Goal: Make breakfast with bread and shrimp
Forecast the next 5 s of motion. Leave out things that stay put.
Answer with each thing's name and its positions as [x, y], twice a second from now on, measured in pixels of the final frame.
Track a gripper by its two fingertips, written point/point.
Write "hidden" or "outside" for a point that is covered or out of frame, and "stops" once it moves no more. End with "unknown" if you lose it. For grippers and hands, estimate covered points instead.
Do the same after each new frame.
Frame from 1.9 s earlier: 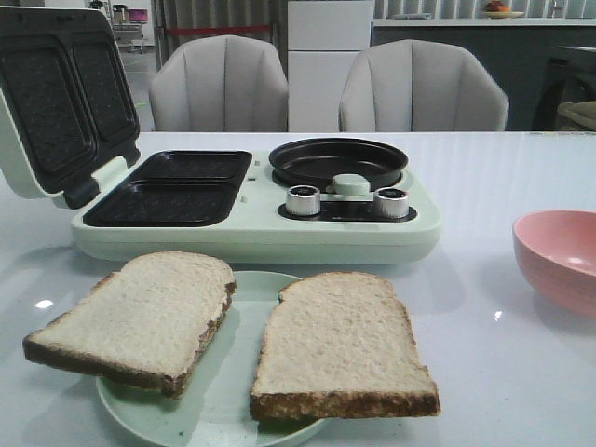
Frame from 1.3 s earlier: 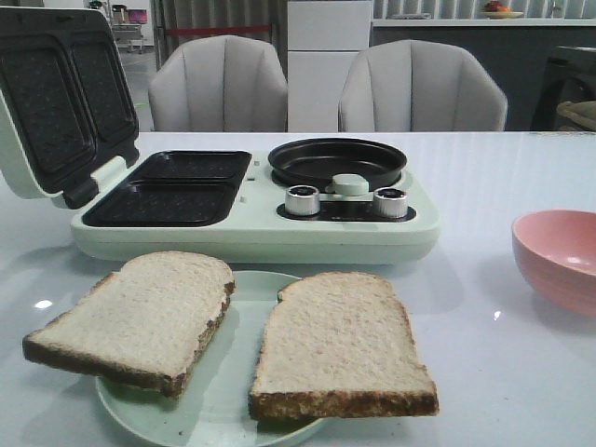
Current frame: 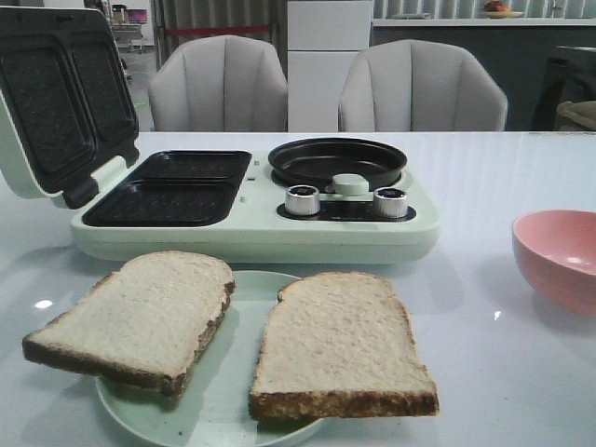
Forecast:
bread slice: [135, 319] [135, 319] [135, 319] [135, 319] [135, 319] [135, 319] [135, 319] [135, 319] [135, 309] [147, 267] [181, 120]
robot's left gripper: outside outside outside outside outside outside [35, 277]/[20, 385] [93, 276]/[83, 370] [96, 304]/[92, 342] [79, 244]/[79, 273] [82, 69]/[92, 100]

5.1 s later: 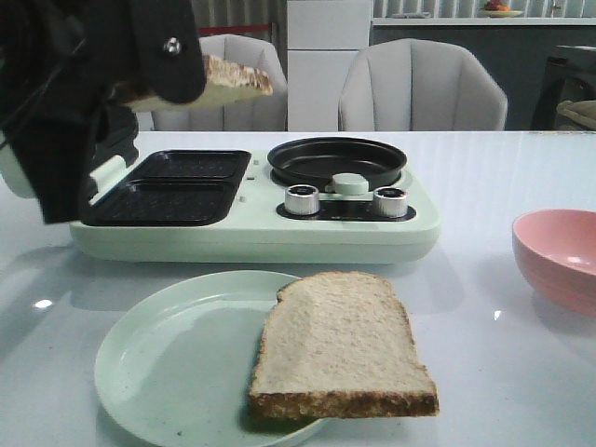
bread slice: [188, 86] [186, 85] [191, 123] [192, 131] [185, 140] [200, 145] [175, 162] stops
robot's left gripper: [91, 45]/[102, 75] [134, 42]/[142, 63] [169, 102]/[176, 118] [163, 101]/[169, 117] [152, 88]/[167, 124] [174, 79]/[191, 124] [104, 75]/[119, 104] [41, 31]/[69, 54] outside outside outside

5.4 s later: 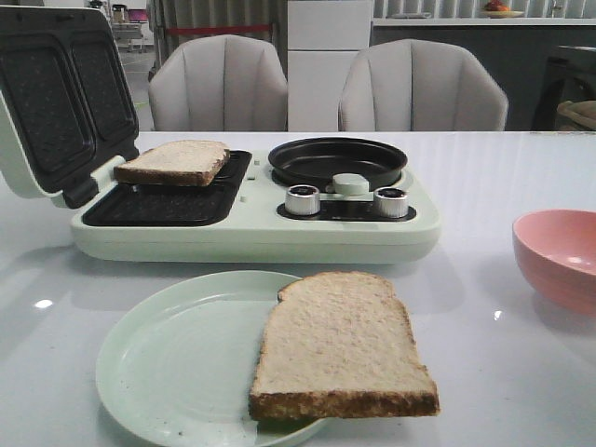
bread slice: [341, 346] [341, 346] [341, 346] [342, 339] [318, 246] [234, 89] [164, 121] [155, 160] [149, 183] stops
robot's right gripper: outside [570, 292]/outside [406, 325]/[473, 362] [369, 362]/[398, 379] [354, 233]/[380, 252] [267, 36]/[294, 66] [167, 105]/[190, 122] [148, 135]/[187, 164] [203, 37]/[242, 56] [440, 16]/[488, 17] outside

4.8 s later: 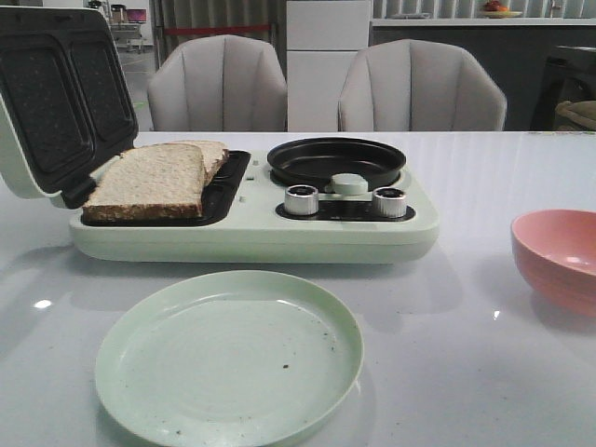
mint green sandwich maker lid: [60, 102] [60, 102] [60, 102] [60, 102] [60, 102] [60, 102] [60, 102] [65, 101] [106, 114] [156, 140] [161, 148]
robot's left gripper: outside outside outside outside outside outside outside outside [31, 45]/[41, 36] [99, 19]/[112, 13] outside

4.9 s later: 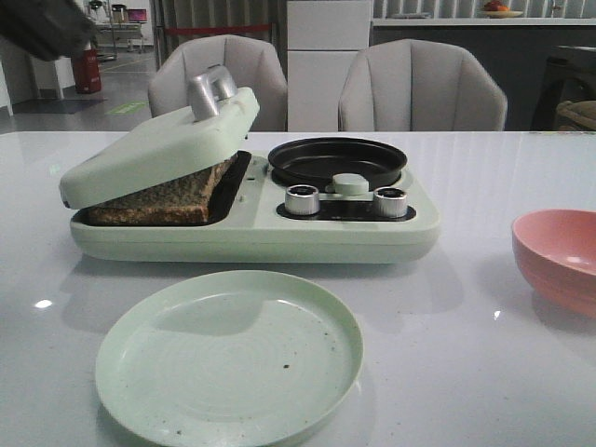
pink bowl: [574, 260] [574, 260] [574, 260] [574, 260] [574, 260] [574, 260] [572, 258] [567, 240] [544, 155] [446, 14] [367, 46]
orange shrimp: hidden hidden hidden hidden hidden hidden hidden hidden [568, 211] hidden [361, 87]
orange shrimp: hidden hidden hidden hidden hidden hidden hidden hidden [582, 215] hidden [374, 92]
robot's left gripper: [27, 23]/[42, 17] outside stops

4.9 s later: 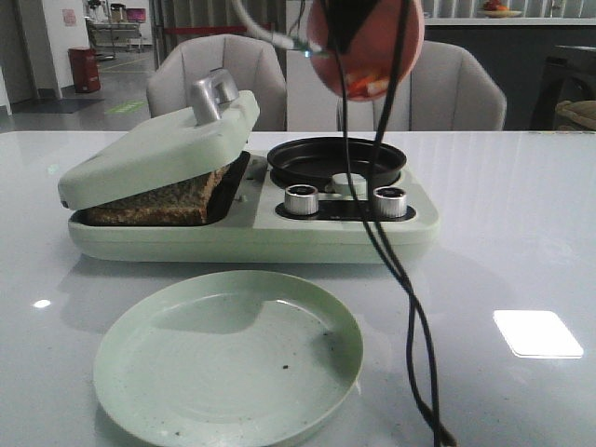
pink bowl: [366, 42] [370, 64] [357, 82] [361, 25] [355, 35] [357, 18] [397, 12] [592, 114] [585, 204] [579, 278] [579, 278]
orange shrimp: [359, 82] [369, 106] [353, 125] [353, 67] [338, 98] [314, 173] stops
orange shrimp: [372, 88] [378, 111] [364, 130] [366, 72] [360, 111] [337, 176] stops

